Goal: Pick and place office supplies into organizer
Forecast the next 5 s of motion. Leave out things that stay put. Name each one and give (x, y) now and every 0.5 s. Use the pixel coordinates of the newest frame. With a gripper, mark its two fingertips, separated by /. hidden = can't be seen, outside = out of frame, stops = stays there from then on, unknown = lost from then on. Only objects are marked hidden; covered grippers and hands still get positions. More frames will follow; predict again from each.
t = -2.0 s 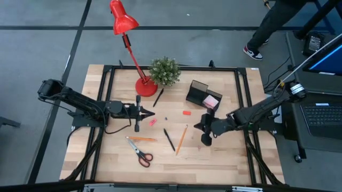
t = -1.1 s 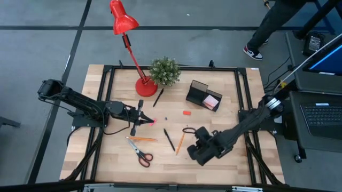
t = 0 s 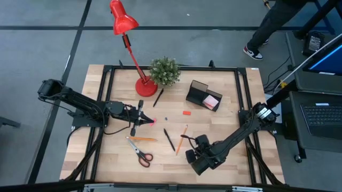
robot's right gripper: (198, 150)/(200, 150) (198, 150)/(203, 149) (197, 149)/(203, 148) (196, 147)/(202, 147) (196, 147)/(202, 147) (198, 147)/(202, 147) (198, 146)/(201, 146) (196, 143)/(199, 142) (191, 136)/(194, 135) (190, 124)/(192, 123) (189, 110)/(192, 109)

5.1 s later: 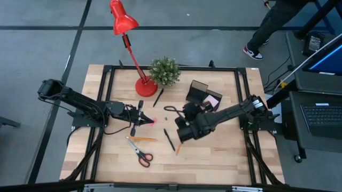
robot's right gripper: (189, 107)/(192, 106) (194, 97)/(196, 96) (195, 102)/(197, 101) (194, 101)/(196, 100) (193, 98)/(195, 97) (193, 100)/(195, 99) (192, 98)/(194, 97) stops

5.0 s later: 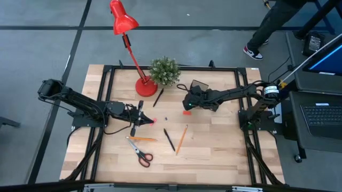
robot's left gripper: (154, 122)/(154, 123) (154, 122)/(154, 123) (154, 122)/(154, 122) (153, 125)/(153, 125) (156, 113)/(156, 113) (161, 104)/(161, 105) (156, 99)/(158, 102) (157, 98)/(159, 101) (156, 97)/(159, 100) (155, 100)/(157, 103) (154, 102)/(155, 103)
robot's right gripper: (193, 97)/(195, 96) (191, 98)/(195, 96) (183, 97)/(184, 95) (187, 102)/(187, 102) (186, 115)/(186, 115) (188, 117)/(188, 117) (188, 118)/(188, 117) (188, 117)/(188, 117) (187, 114)/(187, 114) stops

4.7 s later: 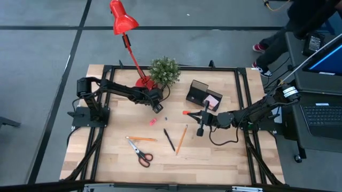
black pen: (159, 97) (162, 98) (165, 99) (170, 99) (174, 104) (174, 111) (175, 114) (175, 116) stops
robot's left gripper: (153, 100)/(156, 103) (154, 102)/(155, 103) (157, 102)/(157, 102) (165, 102)/(165, 103) (170, 106)/(170, 107) (171, 114)/(171, 115) (172, 117)/(172, 118) (172, 117)/(172, 118) (172, 117)/(172, 118) (173, 116)/(172, 119) (170, 113)/(170, 117)
robot's right gripper: (187, 114)/(187, 114) (187, 114)/(187, 114) (187, 114)/(187, 114) (187, 115)/(187, 115) (186, 118)/(187, 114) (182, 118)/(182, 113) (176, 118)/(176, 113) (175, 118)/(175, 113) (175, 116)/(175, 115) stops

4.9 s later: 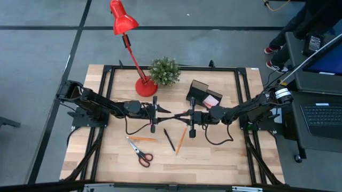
black pen: (176, 117) (177, 117) (177, 117) (177, 117) (177, 117) (180, 113) (191, 102) (199, 89) (201, 84) (199, 84) (198, 86)
robot's right gripper: (175, 118)/(175, 117) (175, 118)/(175, 117) (175, 118)/(175, 117) (175, 118)/(175, 117) (175, 118)/(175, 117) (176, 116)/(176, 115) (189, 99)/(189, 98) (197, 85)/(198, 84) (198, 82)/(199, 81) (197, 83)/(198, 82) (195, 84)/(195, 83)

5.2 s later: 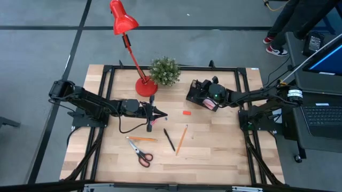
robot's left gripper: (168, 115)/(168, 115) (168, 115)/(168, 115) (168, 115)/(168, 115) (168, 115)/(168, 115) (167, 118)/(167, 118) (157, 127)/(157, 128) (145, 142)/(145, 142) (139, 139)/(139, 140) (135, 138)/(136, 142) stops
robot's right gripper: (195, 83)/(196, 83) (195, 84)/(197, 82) (193, 81)/(196, 79) (188, 84)/(191, 81) (188, 98)/(188, 98) (189, 114)/(189, 114) (188, 121)/(188, 121) stops

